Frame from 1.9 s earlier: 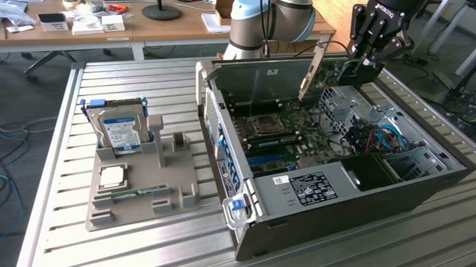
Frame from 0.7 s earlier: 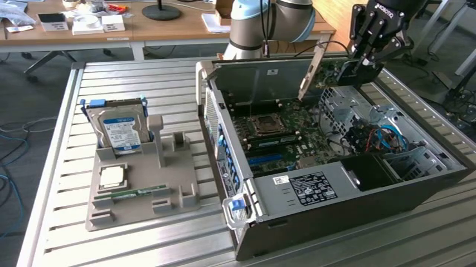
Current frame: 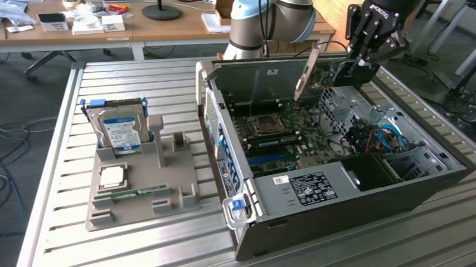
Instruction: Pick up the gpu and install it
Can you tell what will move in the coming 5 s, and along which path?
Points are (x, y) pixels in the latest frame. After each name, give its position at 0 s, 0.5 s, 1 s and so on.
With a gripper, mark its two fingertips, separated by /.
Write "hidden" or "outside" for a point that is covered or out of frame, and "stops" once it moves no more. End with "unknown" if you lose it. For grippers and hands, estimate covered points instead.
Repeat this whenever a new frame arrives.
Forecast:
graphics card with metal bracket: (337, 73) (333, 75) (329, 79) (325, 83) (323, 85) (320, 87) (318, 89) (315, 91) (311, 94) (307, 99) (304, 101)
black two-finger gripper: (360, 69)/(357, 65) (355, 72)/(352, 68) (351, 75)/(348, 71) (346, 79)/(343, 76) (343, 82)/(340, 78) (341, 84)/(338, 80) (338, 86)/(335, 82) (335, 88)/(332, 85) (331, 91)/(328, 88) (325, 96)/(323, 92) (322, 98)/(320, 95)

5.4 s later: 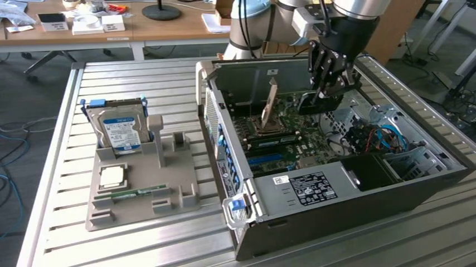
graphics card with metal bracket: (302, 103) (301, 105) (299, 107) (298, 109) (297, 111) (295, 113) (293, 117) (291, 120) (289, 123) (288, 124) (287, 126)
black two-finger gripper: (321, 100)/(318, 96) (319, 102)/(317, 98) (318, 104)/(315, 100) (316, 106)/(314, 103) (315, 108)/(312, 105) (313, 112)/(310, 108) (311, 115)/(308, 111) (308, 118)/(306, 115) (306, 121)/(304, 117) (305, 123)/(302, 119) (303, 124)/(301, 121)

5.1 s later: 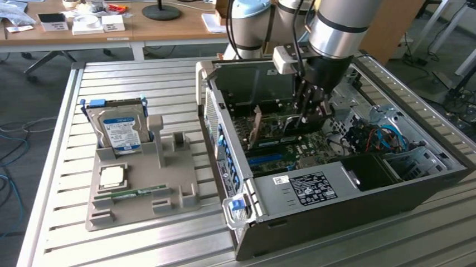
graphics card with metal bracket: (286, 126) (285, 129) (283, 132) (282, 133) (282, 135) (281, 136) (279, 138) (278, 138) (278, 139) (277, 140) (275, 142)
black two-finger gripper: (303, 125)/(300, 121) (301, 128)/(299, 124) (300, 131)/(297, 127) (298, 132)/(296, 129) (298, 134)/(296, 131) (297, 136)/(295, 132) (295, 137)/(293, 133) (294, 138)/(292, 134) (293, 138)/(291, 135) (292, 139)/(290, 136) (290, 141)/(288, 137)

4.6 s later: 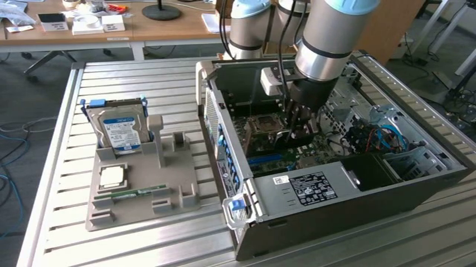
black two-finger gripper: (292, 139)/(290, 136) (290, 141)/(287, 138) (289, 142)/(286, 139) (288, 143)/(285, 139) (287, 143)/(285, 140) (287, 144)/(284, 140) (286, 144)/(284, 140) stops

